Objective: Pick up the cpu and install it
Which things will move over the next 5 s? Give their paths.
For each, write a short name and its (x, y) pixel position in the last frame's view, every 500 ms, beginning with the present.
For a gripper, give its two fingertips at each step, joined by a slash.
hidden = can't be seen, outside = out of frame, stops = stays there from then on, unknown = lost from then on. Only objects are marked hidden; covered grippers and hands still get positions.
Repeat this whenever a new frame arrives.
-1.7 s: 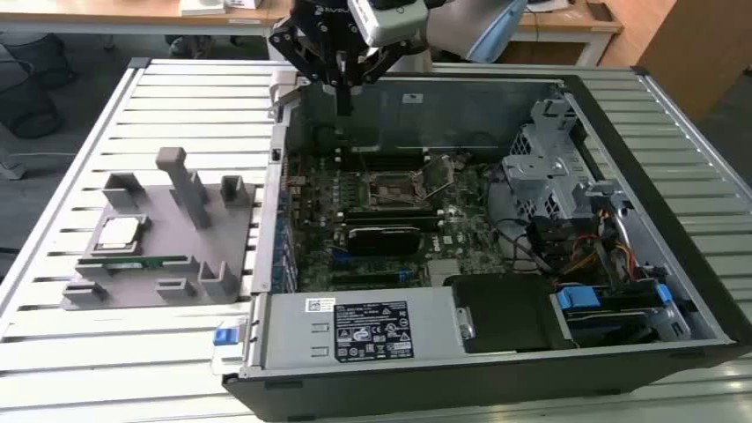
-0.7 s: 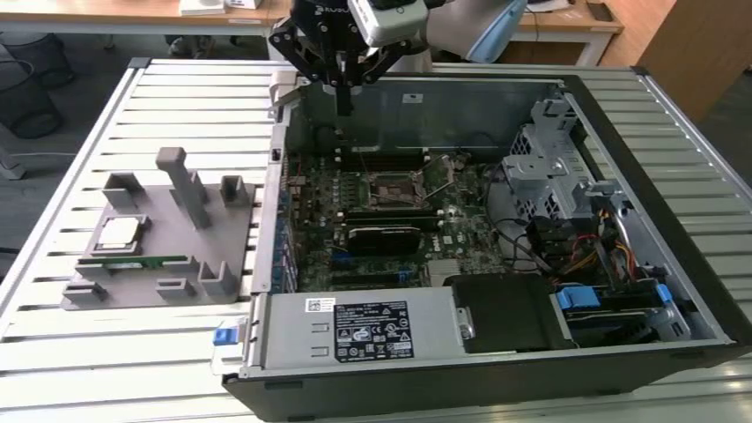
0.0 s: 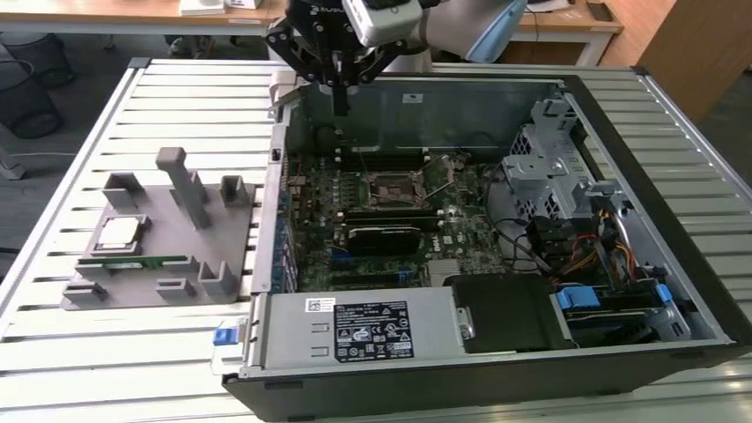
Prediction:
gripper: (343, 118)/(342, 118) (340, 118)/(338, 118) (336, 118)/(335, 118) (332, 118)/(331, 118) (330, 118)/(328, 118) (327, 118)/(326, 118) (324, 118)/(323, 118) (322, 118)/(321, 118) (320, 118)/(319, 118) stops

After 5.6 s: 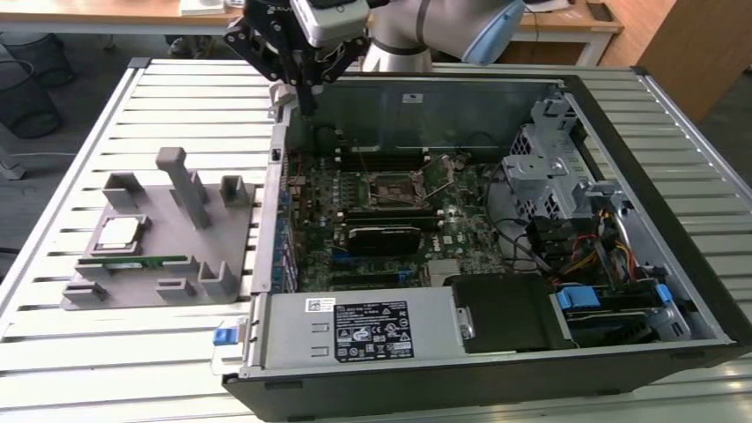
gripper: (311, 118)/(310, 118) (308, 118)/(307, 118) (306, 118)/(305, 118) (303, 118)/(302, 118) (301, 118)/(300, 118) (299, 118)/(297, 118) (296, 118)/(295, 118) (294, 118)/(292, 118) (291, 118)/(290, 118) stops

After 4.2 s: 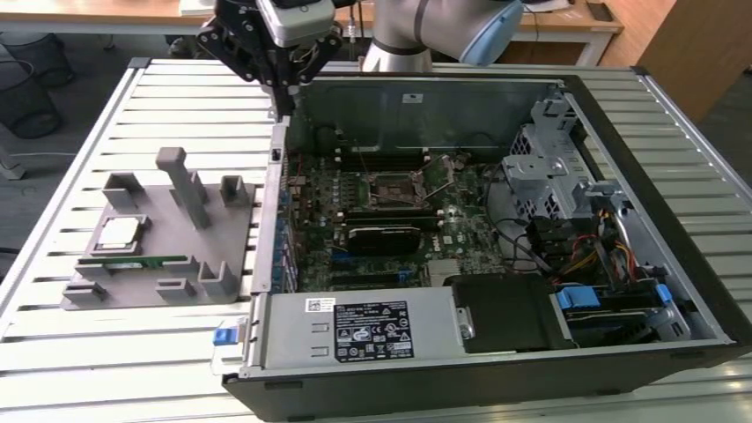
gripper: (290, 118)/(288, 118) (287, 118)/(285, 118) (284, 118)/(283, 118) (281, 118)/(280, 118) (279, 119)/(277, 119) (276, 119)/(274, 119) (272, 119)/(271, 119) (267, 119)/(266, 119) (262, 119)/(260, 119) (256, 119)/(255, 119) (251, 119)/(250, 119)

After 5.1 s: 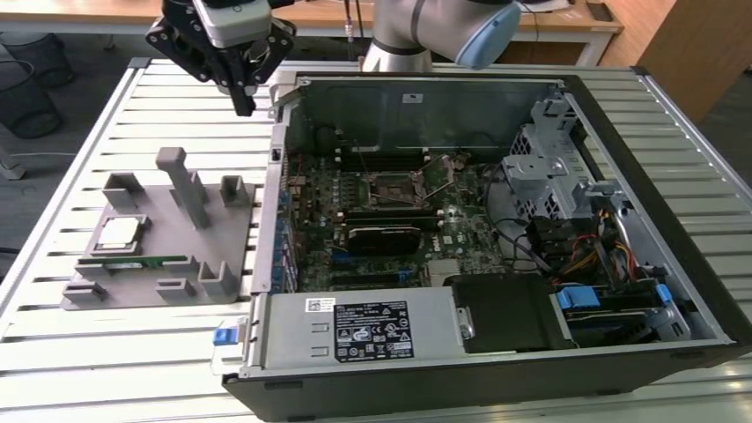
gripper: (250, 119)/(249, 119) (245, 119)/(244, 119) (240, 119)/(238, 119) (235, 119)/(233, 119) (229, 119)/(227, 119) (223, 119)/(221, 119) (216, 119)/(214, 119) (209, 119)/(208, 119) (202, 119)/(201, 119) (195, 120)/(194, 120) (188, 120)/(186, 120)

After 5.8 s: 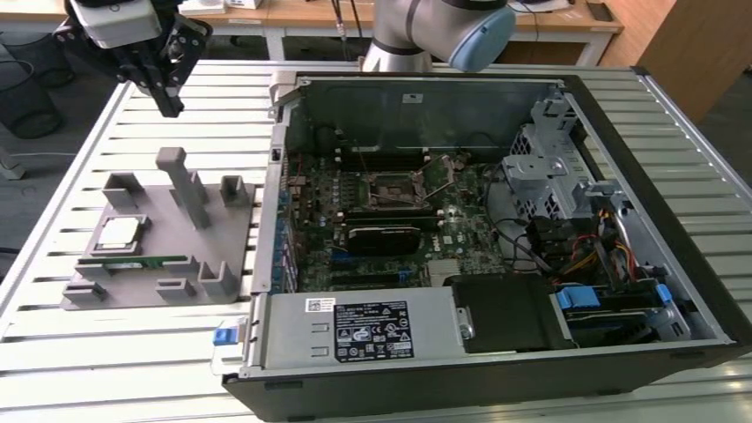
gripper: (179, 120)/(178, 120) (174, 120)/(173, 120) (168, 120)/(166, 120) (162, 120)/(160, 120) (156, 121)/(155, 120) (150, 121)/(149, 121) (144, 121)/(143, 121) (138, 121)/(137, 121) (133, 121)/(131, 121) (127, 121)/(125, 121) (121, 121)/(120, 121)

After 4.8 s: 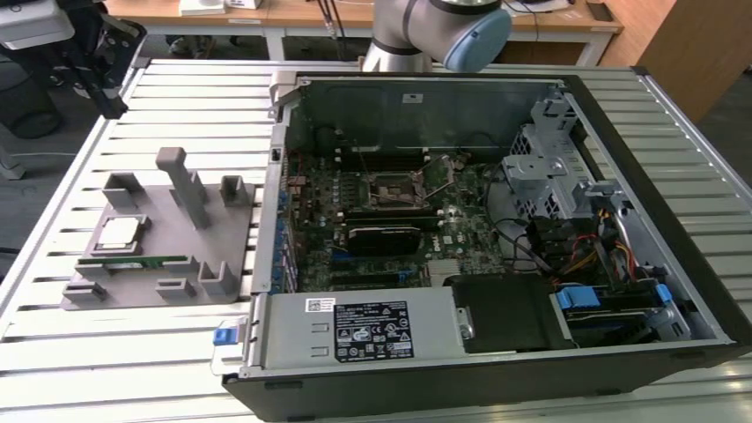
gripper: (123, 121)/(122, 121) (117, 122)/(116, 122) (112, 122)/(110, 122) (106, 122)/(104, 122) (99, 122)/(97, 122) (89, 122)/(87, 122) (78, 123)/(76, 123) (68, 125)/(66, 125) (60, 125)/(59, 125) (53, 126)/(52, 126) (49, 127)/(47, 127)

